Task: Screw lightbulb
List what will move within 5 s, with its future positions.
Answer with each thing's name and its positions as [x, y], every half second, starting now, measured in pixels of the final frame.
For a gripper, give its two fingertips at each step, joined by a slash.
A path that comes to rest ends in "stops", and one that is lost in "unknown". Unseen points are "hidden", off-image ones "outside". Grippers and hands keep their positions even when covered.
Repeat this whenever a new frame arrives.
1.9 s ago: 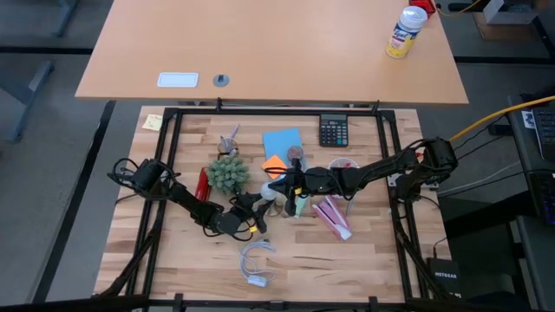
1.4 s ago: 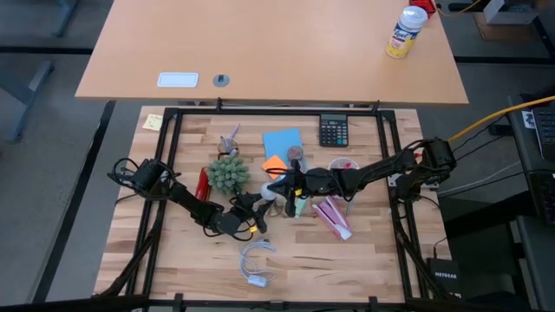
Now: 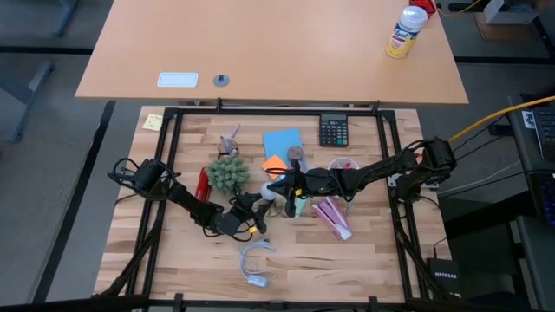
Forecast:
robot's right gripper: [268, 187]/[268, 186] [267, 187]/[268, 186] [267, 187]/[268, 186] [267, 186]/[267, 186] [267, 186]/[267, 186] [269, 183]/[269, 182] [274, 181]/[274, 180] [278, 178]/[279, 177] [274, 185]/[274, 184] [272, 186]/[272, 185] [271, 188]/[271, 187]

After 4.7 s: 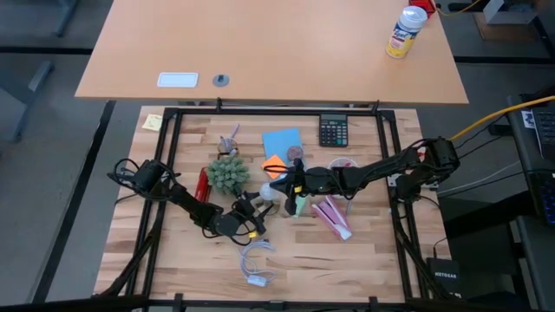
white light bulb: [268, 193] [266, 195] [263, 198] [264, 199] [266, 201] [267, 202] [252, 201] [246, 207] stops
round lamp socket base: [268, 205] [265, 206] [256, 208] [256, 208] [256, 208] [256, 208] [256, 208] [256, 209] [257, 209] [265, 206] [272, 203]
robot's left gripper: [266, 192]/[273, 204] [265, 191]/[273, 203] [265, 190]/[273, 201] [265, 190]/[273, 201] [270, 191]/[276, 201] [270, 194]/[275, 202] [255, 191]/[262, 198] [246, 199]/[253, 207] stops
robot's right gripper: [271, 187]/[271, 186] [271, 188]/[271, 188] [271, 189]/[271, 188] [271, 189]/[271, 188] [271, 189]/[271, 188] [272, 188]/[272, 187] [274, 201]/[274, 200] [260, 205]/[260, 205] [256, 202]/[256, 201] [268, 199]/[268, 199] [276, 194]/[276, 193]

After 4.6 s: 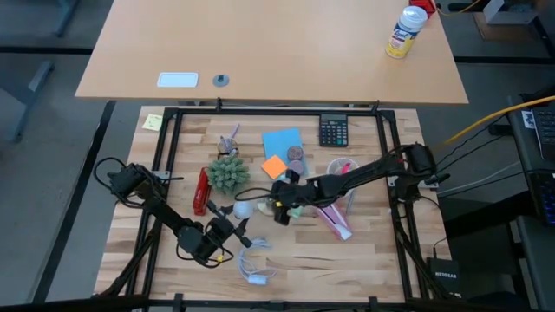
white light bulb: [243, 211] [247, 208] [258, 200] [267, 193] [268, 190] [268, 190] [269, 190] [270, 190] stops
round lamp socket base: [268, 205] [273, 202] stops
robot's left gripper: [246, 200]/[253, 208] [249, 199]/[256, 206] [264, 191]/[270, 197] [277, 186]/[282, 193] [277, 187]/[281, 193] [276, 187]/[281, 193] [279, 187]/[284, 193] stops
robot's right gripper: [271, 197]/[272, 196] [275, 192]/[275, 192] [275, 189]/[275, 188] [275, 187]/[276, 186] [281, 185]/[281, 184] [280, 181]/[280, 180] [274, 183]/[274, 183] [276, 181]/[277, 180] stops

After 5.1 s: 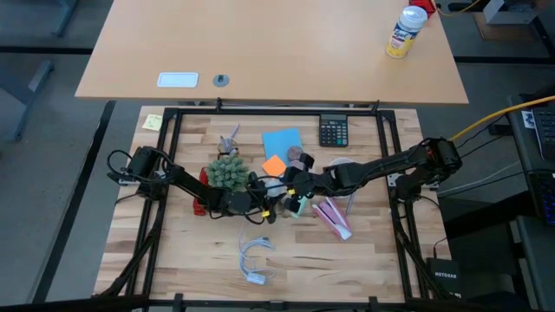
white light bulb: [274, 189] [269, 190] [245, 205] [234, 214] [234, 216] [234, 216] [234, 216] [236, 216] [242, 212] [249, 201] [251, 187]
robot's left gripper: [282, 186]/[286, 193] [280, 190]/[284, 197] [246, 207]/[250, 214] [231, 219]/[236, 225] [232, 221]/[237, 227] [231, 222]/[239, 229] [231, 222]/[238, 229] [233, 225]/[238, 230] [234, 224]/[239, 228] [252, 205]/[255, 210] [252, 187]/[257, 192]
robot's right gripper: [281, 180]/[281, 179] [285, 179]/[285, 178] [285, 181]/[286, 180] [285, 182]/[286, 181] [285, 185]/[285, 184] [285, 187]/[285, 187] [285, 187]/[285, 187] [285, 188]/[285, 187] [289, 183]/[289, 183] [301, 169]/[301, 168] [310, 150]/[310, 149]

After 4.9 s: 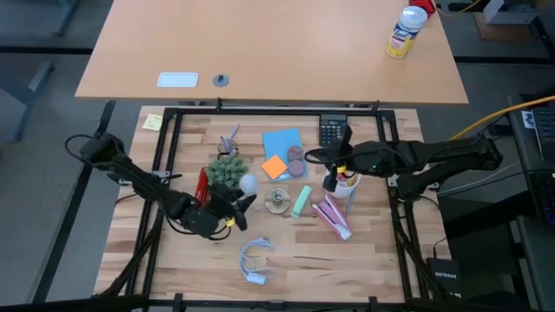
white light bulb: [248, 187] [261, 186] [275, 185] [280, 186] [280, 187] [279, 188] stops
robot's left gripper: [251, 189]/[256, 195] [257, 179]/[263, 184] [276, 183]/[281, 189] [283, 189]/[286, 195] [280, 189]/[284, 195] [278, 189]/[283, 195] [278, 189]/[282, 195] [278, 189]/[282, 196] [278, 188]/[282, 194] [280, 182]/[285, 190] [279, 181]/[285, 193]
robot's right gripper: [310, 153]/[310, 152] [328, 140]/[329, 140] [315, 160]/[315, 159] [300, 173]/[300, 172] [288, 178]/[288, 177] [281, 177]/[281, 176] [283, 173]/[283, 173] [281, 180]/[281, 180] stops

